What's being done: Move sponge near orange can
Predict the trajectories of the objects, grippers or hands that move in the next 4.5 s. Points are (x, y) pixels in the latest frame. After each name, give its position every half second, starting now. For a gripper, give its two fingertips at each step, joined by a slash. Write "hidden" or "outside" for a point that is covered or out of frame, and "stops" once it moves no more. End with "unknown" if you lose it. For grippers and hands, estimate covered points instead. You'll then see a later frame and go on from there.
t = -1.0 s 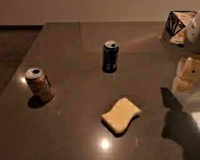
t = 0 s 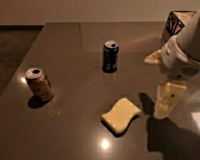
yellow sponge: (121, 115) (121, 115) (121, 115) (118, 112) (110, 103) (90, 103) (71, 103) (63, 102) (62, 97) (68, 97)
robot gripper: (145, 61)/(159, 117) (128, 75)/(144, 130) (111, 90)/(129, 142) (107, 97)/(119, 134) (102, 99)/(106, 118) (83, 100)/(86, 116) (65, 101)/(66, 117) (58, 100)/(57, 116) (56, 96)/(56, 111) (56, 87)/(61, 115)

